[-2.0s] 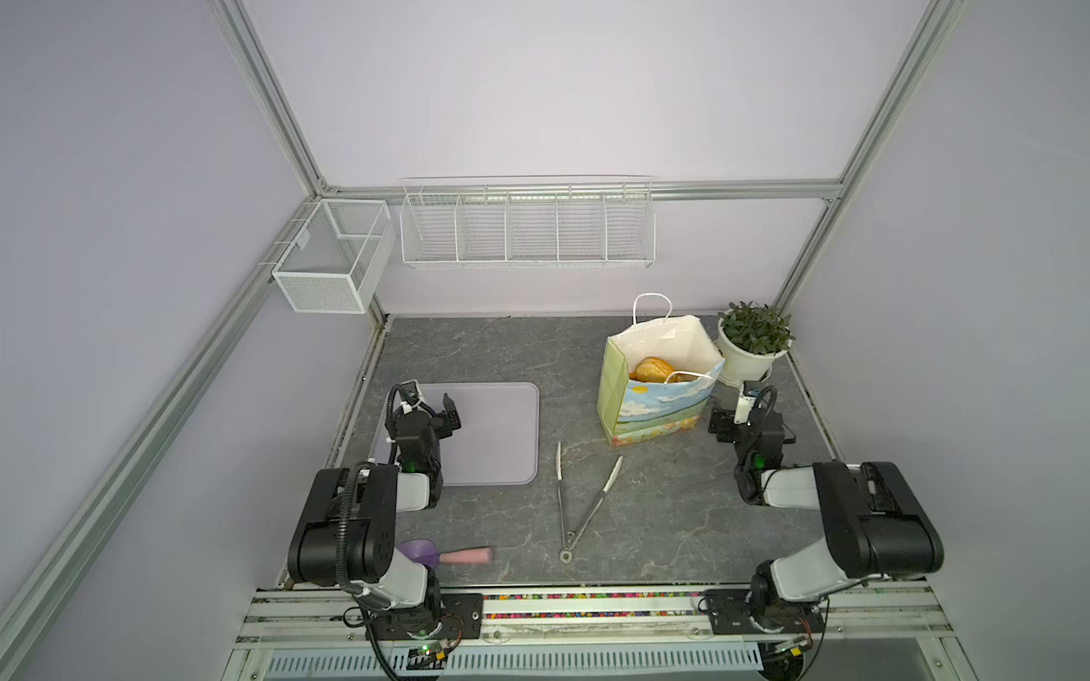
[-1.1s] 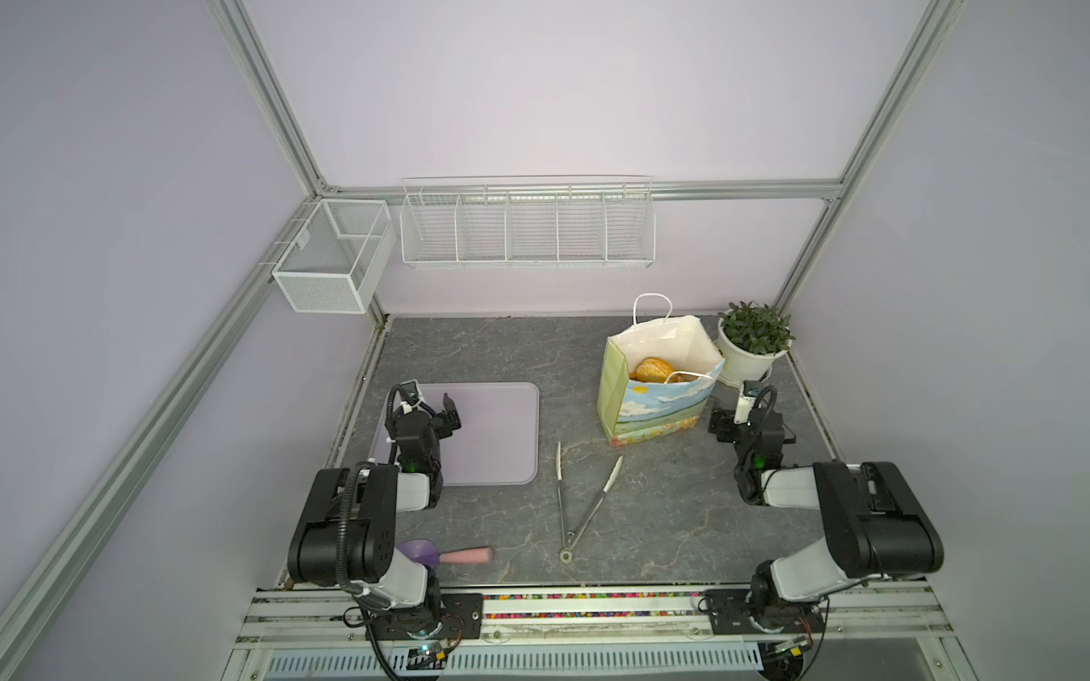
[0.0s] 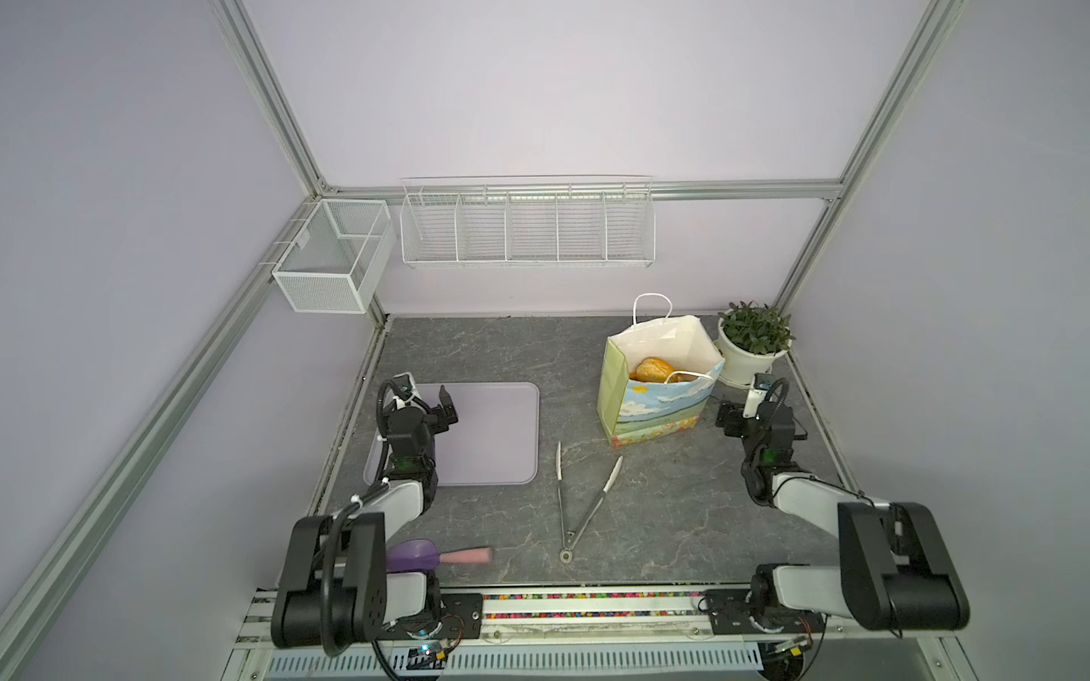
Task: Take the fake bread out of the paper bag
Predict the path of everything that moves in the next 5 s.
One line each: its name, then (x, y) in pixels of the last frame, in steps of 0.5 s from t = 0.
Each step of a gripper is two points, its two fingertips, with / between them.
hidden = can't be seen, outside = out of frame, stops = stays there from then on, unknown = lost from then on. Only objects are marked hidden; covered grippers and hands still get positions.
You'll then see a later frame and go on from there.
metal tongs with white tips: (579, 497) (579, 497) (579, 497) (579, 497) (581, 495) (583, 479) (585, 443) (586, 430) (579, 421) (587, 424) (586, 428)
left gripper: (392, 390)/(443, 385) (488, 401)/(505, 396) (551, 489)/(570, 491) (563, 530)/(596, 540) (569, 528)/(592, 535) (572, 509)/(585, 513) (572, 476)/(582, 481) (575, 461)/(583, 467) (579, 454)/(589, 461) stops
right gripper: (720, 402)/(768, 398) (725, 424)/(741, 420) (685, 463)/(695, 457) (661, 480)/(668, 496) (654, 480)/(661, 503) (634, 472)/(645, 486) (592, 455)/(610, 444) (573, 438)/(586, 427) (576, 424)/(586, 420) (577, 424)/(587, 416) (569, 434)/(583, 420)

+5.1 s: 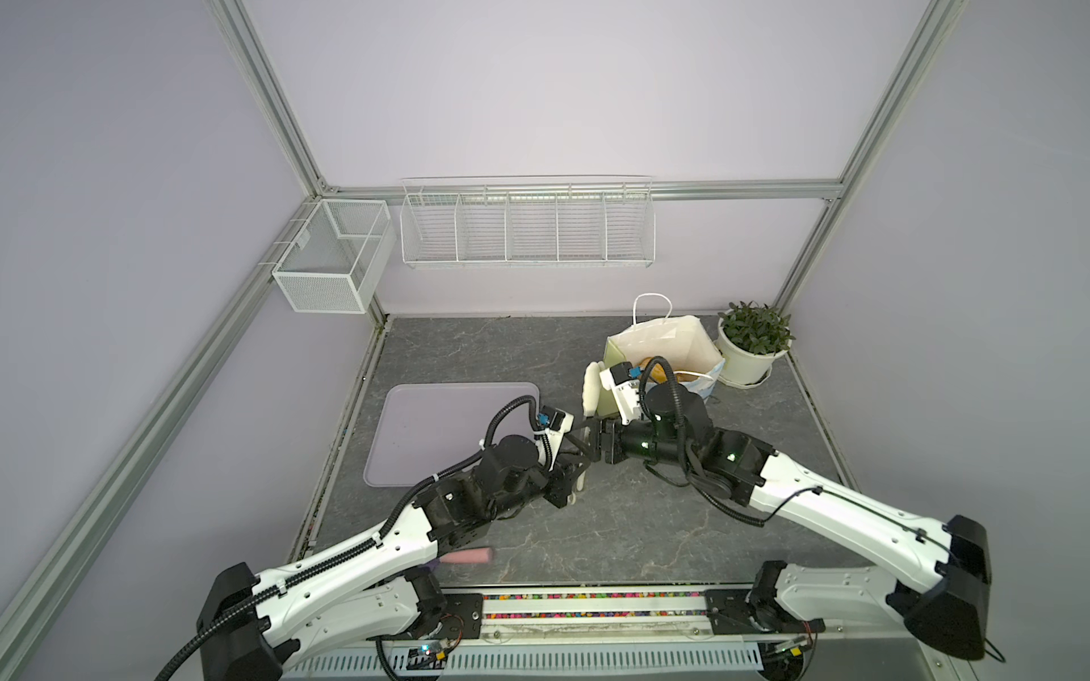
metal tongs with white tips: (586, 429) (591, 428) (596, 429) (598, 429) (597, 443) (591, 499) (589, 499) (586, 494) (581, 478) (577, 421) (579, 390)
left gripper: (581, 451)/(591, 458) (581, 455)/(590, 463) (583, 456)/(593, 465) (587, 454)/(597, 462) (583, 450)/(603, 465) (573, 453)/(596, 470) (555, 465)/(569, 466) (545, 469)/(564, 473) (531, 462)/(564, 473) (548, 458)/(580, 480) (565, 450)/(594, 475)
right gripper: (567, 436)/(582, 421) (570, 437)/(588, 423) (574, 439)/(594, 424) (582, 432)/(596, 421) (587, 429)/(596, 423) (593, 439)/(601, 434) (603, 475)/(611, 463) (594, 494)/(606, 492) (591, 476)/(602, 473) (585, 422)/(595, 417) (583, 393)/(593, 385)

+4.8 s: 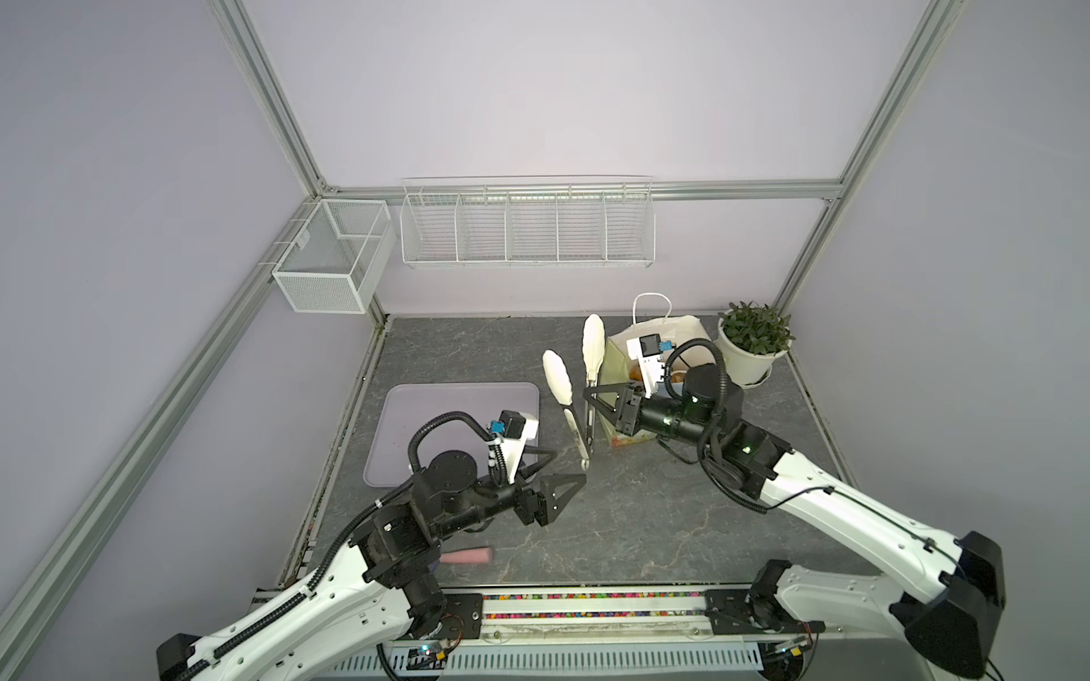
metal tongs with white tips: (579, 393) (579, 386) (579, 383) (581, 385) (585, 387) (595, 390) (596, 391) (597, 397) (596, 402) (591, 409) (581, 418)
left gripper: (557, 453)/(588, 478) (576, 445)/(602, 468) (578, 444)/(599, 461) (582, 449)/(597, 461) (587, 454)/(597, 462) (593, 458)/(603, 466) (593, 461)/(603, 469) (588, 449)/(606, 464) (593, 436)/(612, 455) (597, 432)/(611, 448) (585, 445)/(597, 454)
right gripper: (582, 393)/(593, 388) (583, 393)/(592, 382) (582, 399)/(593, 386) (590, 410)/(600, 392) (592, 423)/(604, 399) (576, 433)/(593, 407) (571, 413)/(589, 401) (574, 407)/(588, 398) (575, 404)/(587, 397) (581, 406)/(595, 394) (599, 407)/(619, 386)

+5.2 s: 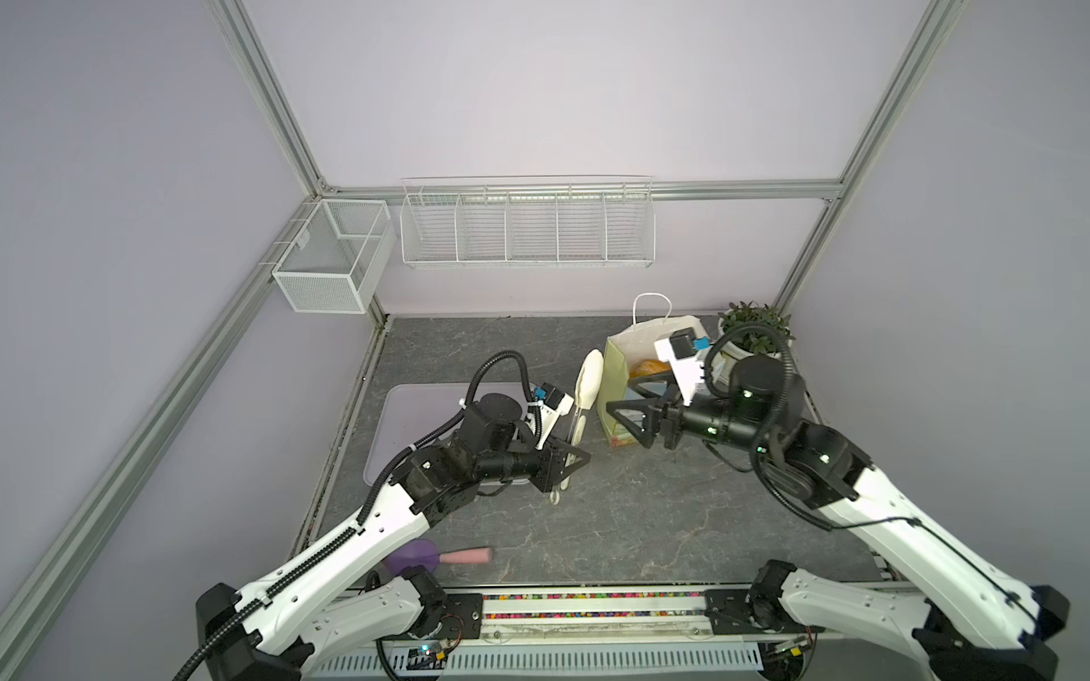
metal tongs with white tips: (577, 422) (584, 417) (588, 409) (592, 400) (590, 400) (584, 400) (580, 400) (586, 410) (596, 422) (605, 418) (603, 415)
left gripper: (581, 449)/(591, 456) (584, 444)/(594, 451) (582, 434)/(593, 444) (554, 422)/(578, 438) (572, 423)/(589, 434) (578, 423)/(588, 429) (576, 421)/(586, 427) (581, 428)/(591, 435) (591, 437)/(600, 444) (600, 434)/(608, 441) (597, 430)/(605, 437)
right gripper: (606, 407)/(628, 383) (565, 429)/(588, 407) (572, 409)/(584, 400) (576, 398)/(587, 393) (573, 397)/(583, 391) (569, 397)/(580, 391) (569, 386)/(585, 378) (628, 355)/(644, 345) (702, 324)/(713, 313) (682, 332)/(692, 323) (660, 341)/(669, 338)

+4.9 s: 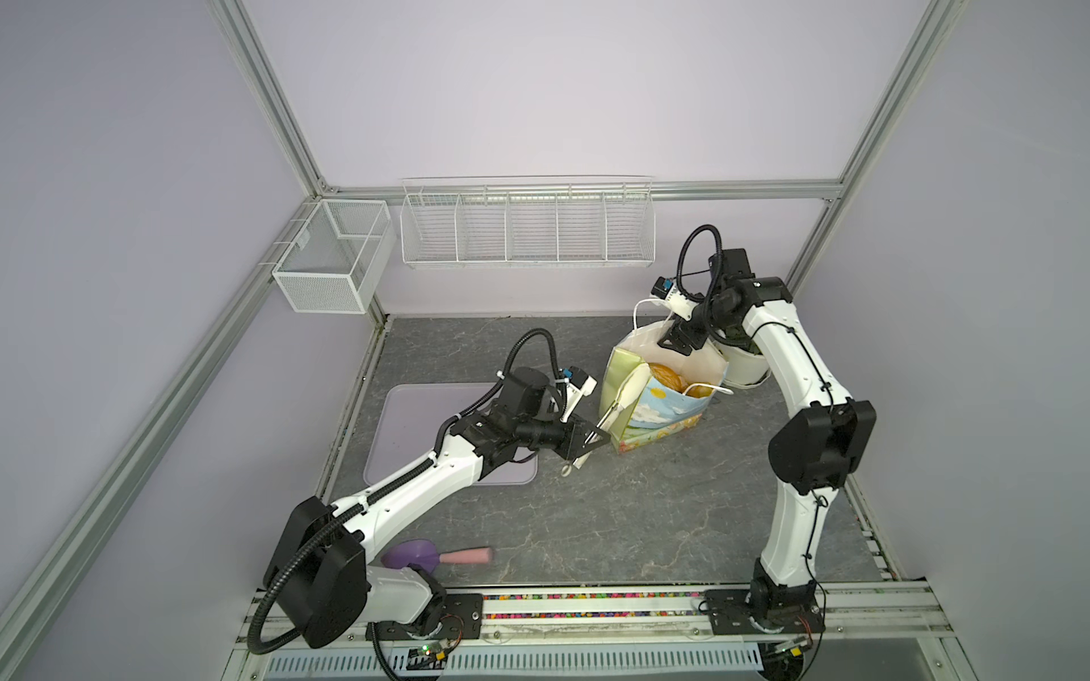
metal tongs with white tips: (608, 417) (583, 405) (576, 406) (576, 413) (576, 421) (581, 421) (579, 416) (581, 412) (572, 415) (528, 427) (496, 417)
printed paper bag: (661, 386) (660, 375) (646, 374) (627, 384) (608, 393) stops
round orange bun: (664, 380) (656, 376) (637, 376) (613, 379) (589, 383) (591, 385) (591, 385) (590, 386) (583, 382) (559, 374) (525, 359)
ridged yellow bread: (695, 395) (691, 392) (669, 397) (645, 405) (622, 412) stops
braided golden bread: hidden hidden (634, 385) (618, 385) (601, 385) (601, 385) (601, 385) (601, 384) (597, 383) stops
left gripper: (601, 432)/(610, 439) (578, 419)/(586, 426) (571, 419)/(579, 426) (571, 423)/(579, 431) (571, 427)/(579, 436) (574, 422)/(586, 434) (575, 419)/(587, 431) (578, 416)/(590, 427) (567, 422)/(576, 431) (525, 439)/(534, 446) (495, 426)/(505, 432)
right gripper: (659, 344)/(668, 340) (668, 326)/(676, 324) (660, 338)/(668, 337) (644, 363)/(652, 361) (628, 388)/(635, 385) (628, 386)/(635, 383) (628, 386)/(635, 383) (625, 386)/(632, 383) stops

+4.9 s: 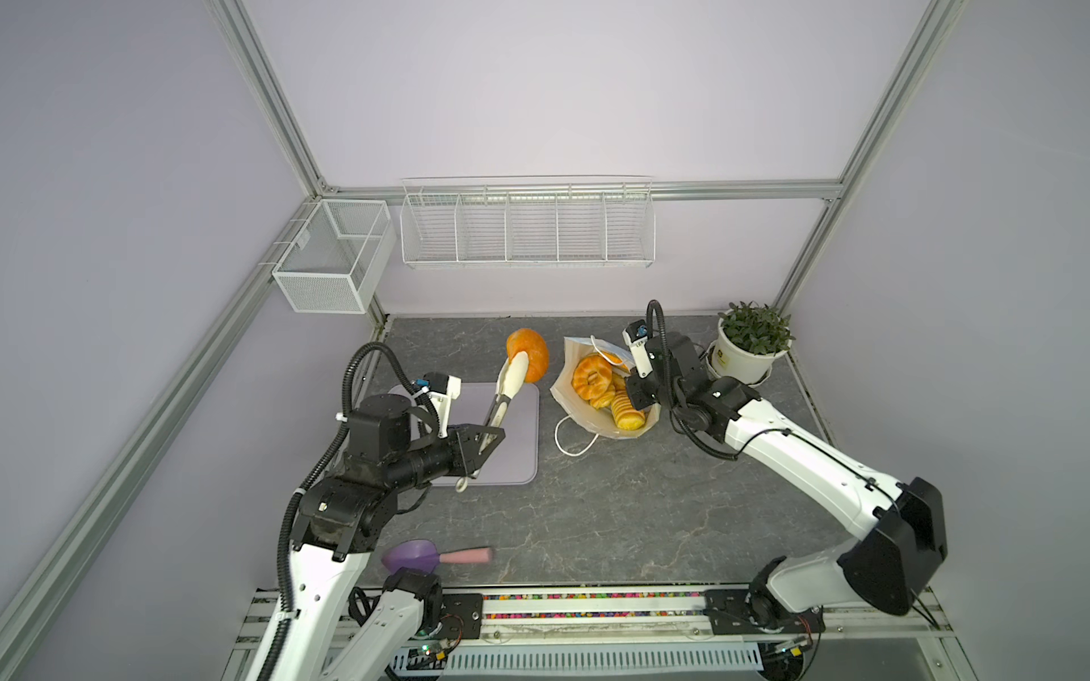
metal tongs with white tips: (497, 417) (491, 417) (492, 424) (490, 431) (485, 437) (471, 431) (489, 429) (550, 439) (577, 419) (598, 395) (599, 395)
round orange bun: (528, 356) (513, 373) (514, 388) (514, 396) (514, 400) (499, 408) (492, 410) hidden hidden (491, 410) (491, 410)
left gripper: (496, 427)/(506, 434) (494, 419)/(502, 426) (494, 423)/(502, 430) (491, 430)/(501, 438) (485, 437)/(496, 447) (473, 432)/(483, 442) (489, 431)/(499, 442) (547, 443)/(556, 454) (574, 423)/(582, 433) (593, 402)/(601, 410) (593, 402)/(601, 410)

